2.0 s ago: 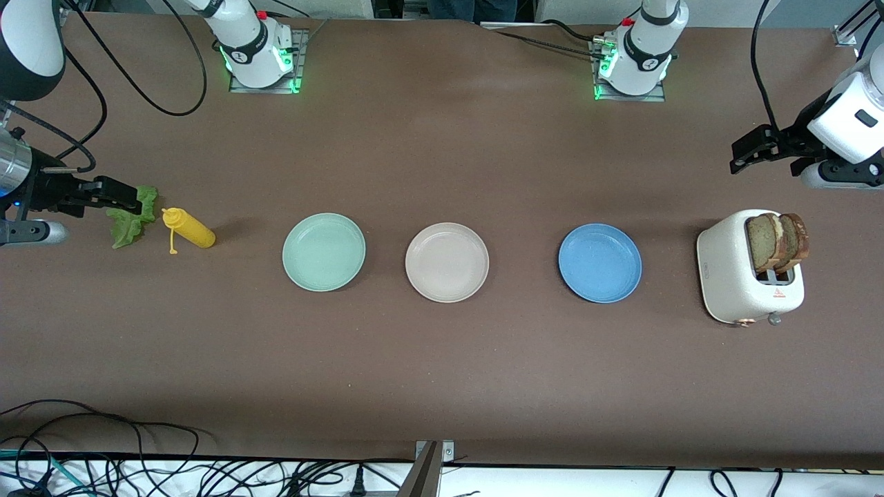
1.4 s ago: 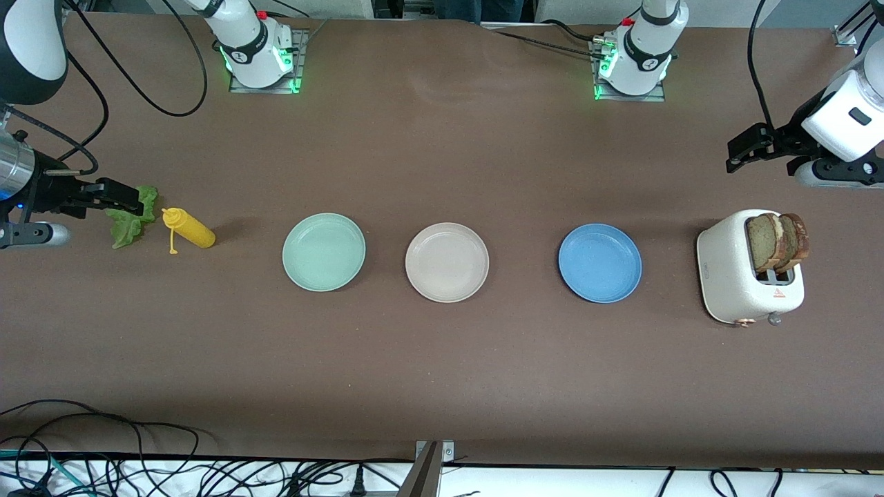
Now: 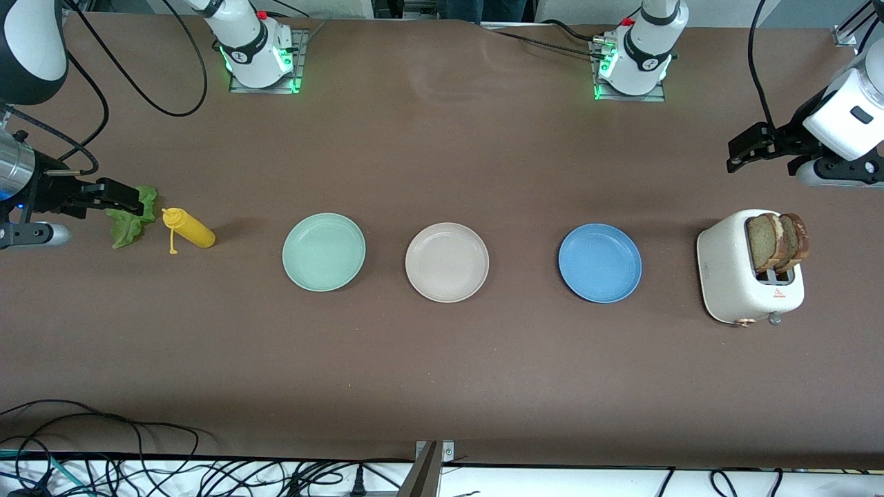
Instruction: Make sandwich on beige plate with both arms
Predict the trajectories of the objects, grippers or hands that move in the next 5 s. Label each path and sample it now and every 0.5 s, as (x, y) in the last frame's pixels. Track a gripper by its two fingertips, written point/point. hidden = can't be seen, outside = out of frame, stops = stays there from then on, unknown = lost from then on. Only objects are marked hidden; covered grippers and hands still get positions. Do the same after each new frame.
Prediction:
robot's left gripper: (730, 167)/(787, 169) (731, 167)/(787, 169) (731, 167)/(787, 169) (731, 167)/(787, 169) (731, 167)/(787, 169) (731, 167)/(787, 169) (731, 167)/(787, 169) (732, 167)/(788, 169) (740, 185)/(795, 184) (748, 226)/(799, 228) (737, 235)/(786, 238)

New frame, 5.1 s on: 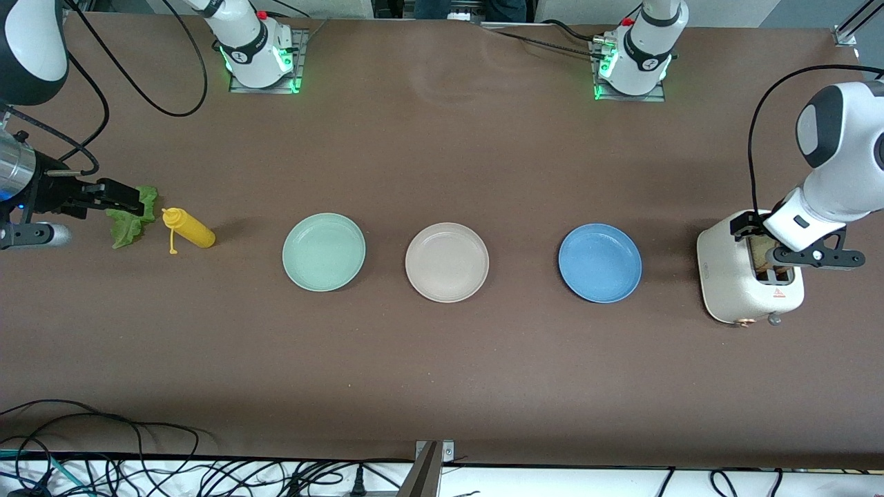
bread slice: (761, 244) (761, 244) (763, 244) (767, 244) (772, 244) (766, 238) (703, 235) (608, 235) (521, 238) (473, 252) (454, 257)
robot's left gripper: (739, 237)/(788, 240) (742, 238)/(787, 240) (748, 240)/(776, 241) (766, 243)/(773, 243) (785, 238)/(791, 238) (777, 231)/(782, 231) (710, 228)/(714, 229) (609, 229)/(613, 230) (527, 238)/(530, 239) (483, 255)/(486, 256) (457, 255)/(459, 257)

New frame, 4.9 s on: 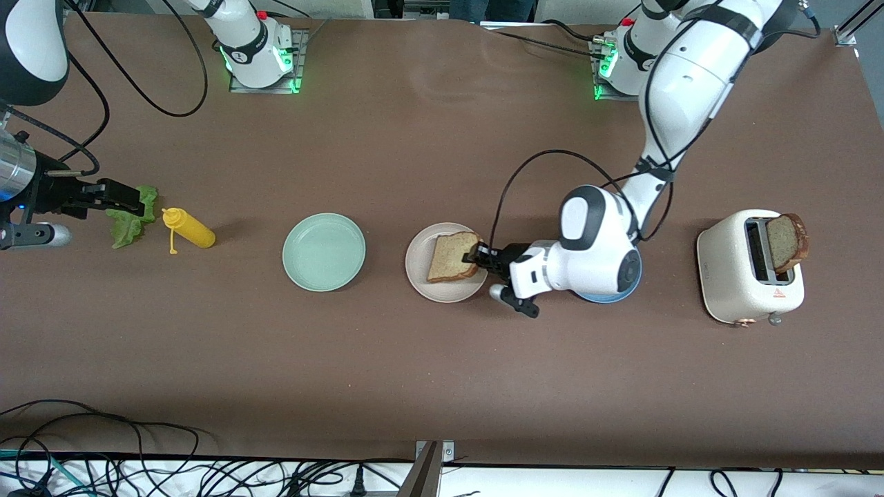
robot's left gripper: (464, 257)/(467, 259) (455, 255)/(459, 258) (458, 254)/(479, 270) (504, 253)/(528, 275) (568, 249)/(604, 266) (629, 231)/(677, 246) (673, 175)/(727, 188) (682, 169)/(736, 179) (691, 171)/(746, 179) stops
robot's right gripper: (87, 213)/(139, 211) (86, 213)/(139, 211) (89, 216)/(141, 214) (88, 229)/(137, 221) (64, 228)/(109, 219) (78, 230)/(119, 221) (95, 222)/(133, 214) (110, 218)/(146, 210) (117, 221)/(152, 214) (126, 220)/(146, 217) (124, 227)/(128, 226)

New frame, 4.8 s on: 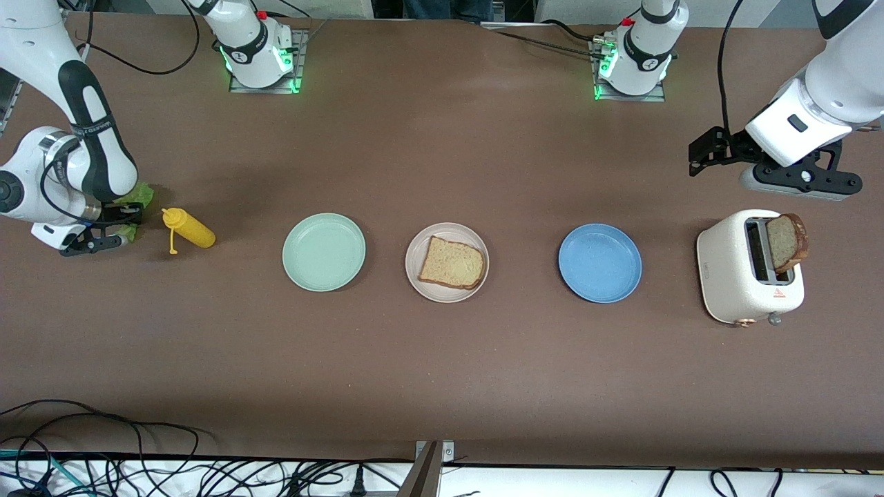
green lettuce leaf: (130, 213) (106, 215) (88, 216) (203, 206) (338, 213) (418, 238) (445, 253) (447, 258) stops
robot's right gripper: (130, 221)/(138, 220) (102, 234)/(106, 233) (90, 224)/(94, 223) (205, 210)/(209, 210) (341, 219)/(345, 220) (414, 247)/(416, 248) (445, 258)/(447, 259) (439, 263)/(442, 265) (429, 258)/(451, 270) (417, 255)/(447, 274) (360, 241)/(399, 256)

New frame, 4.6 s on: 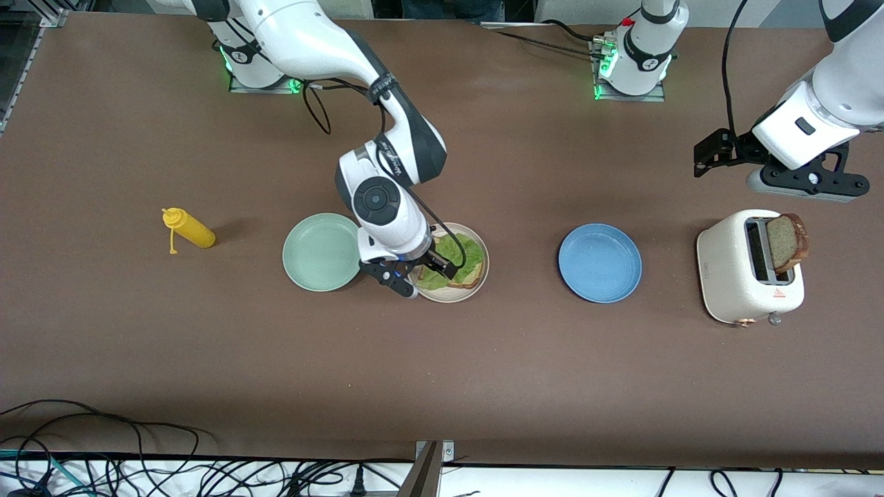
robot's right gripper: (413, 253)/(444, 272) (340, 238)/(381, 251) (215, 226)/(262, 223) (132, 226)/(173, 208) (115, 235)/(142, 206) (126, 241)/(140, 205) (154, 247)/(160, 211) (169, 244)/(172, 208) (188, 243)/(188, 209) (193, 233)/(193, 218) (194, 232)/(194, 223)

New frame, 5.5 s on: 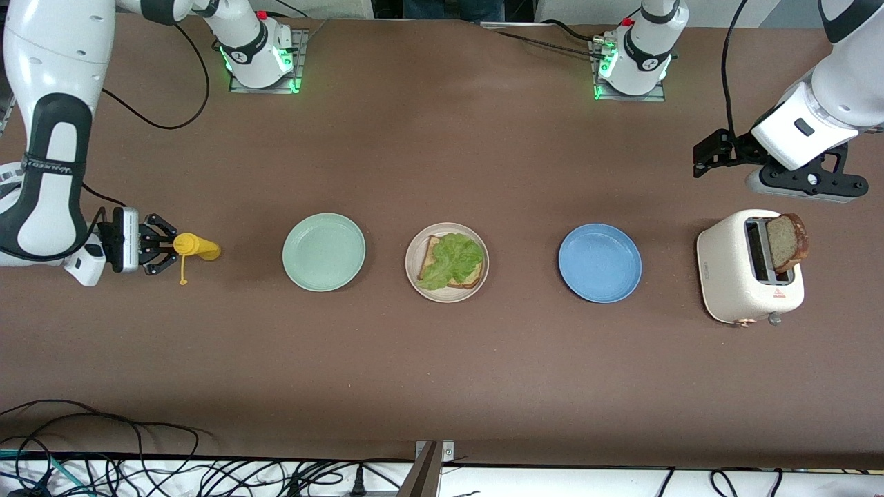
yellow mustard bottle: (197, 247) (238, 250) (285, 253) (332, 258) (365, 272) (388, 273) (395, 272) (355, 272) (313, 273) (261, 268) (207, 246)
robot's right gripper: (195, 247)/(195, 243) (222, 251)/(222, 247) (272, 256)/(273, 252) (319, 253)/(320, 249) (349, 268)/(349, 265) (377, 270)/(377, 268) (384, 268)/(383, 266) (373, 269)/(373, 267) (314, 277)/(314, 274) (235, 269)/(236, 265) (193, 244)/(194, 241)

